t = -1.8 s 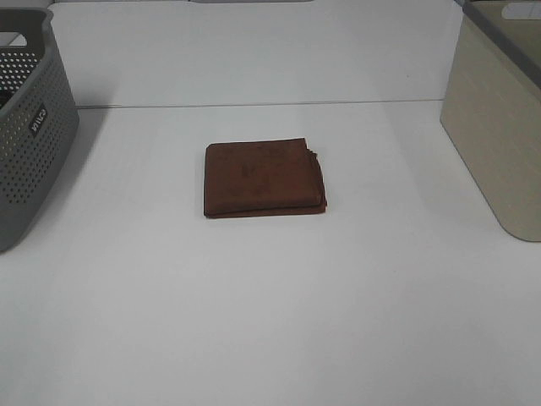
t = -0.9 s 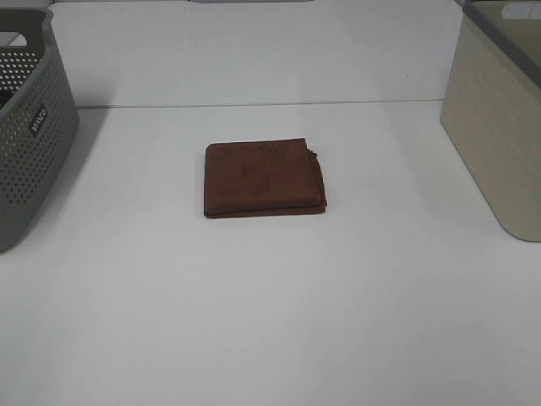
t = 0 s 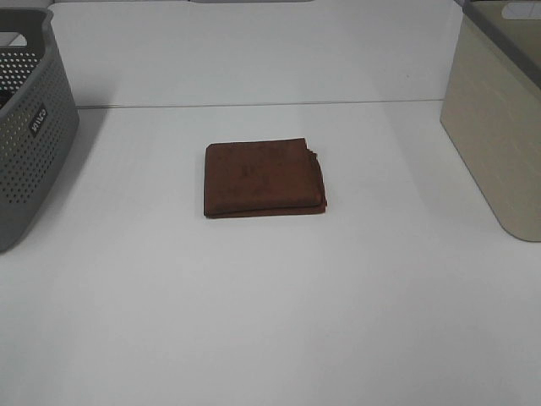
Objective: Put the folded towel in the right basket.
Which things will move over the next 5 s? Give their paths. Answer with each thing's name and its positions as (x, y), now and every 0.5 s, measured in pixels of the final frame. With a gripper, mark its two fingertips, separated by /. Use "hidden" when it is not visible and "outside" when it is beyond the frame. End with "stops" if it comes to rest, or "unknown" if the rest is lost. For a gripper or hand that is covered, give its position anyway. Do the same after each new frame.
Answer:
black robot gripper: outside outside outside outside outside outside outside outside (331, 78)/(378, 89) (311, 116)/(352, 130) (291, 153)/(327, 172)

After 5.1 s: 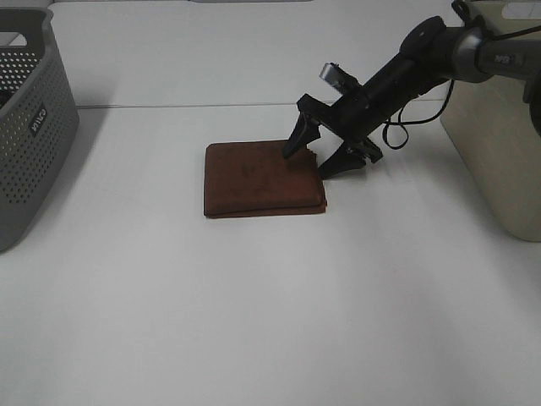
folded brown towel: (264, 178) (265, 170) (306, 70) (375, 9) (477, 21) (534, 37) (537, 49) hidden hidden hidden hidden
black robot gripper: (285, 156)/(320, 178) (286, 162)/(303, 158) (298, 49)/(308, 47) outside outside outside outside outside outside outside outside

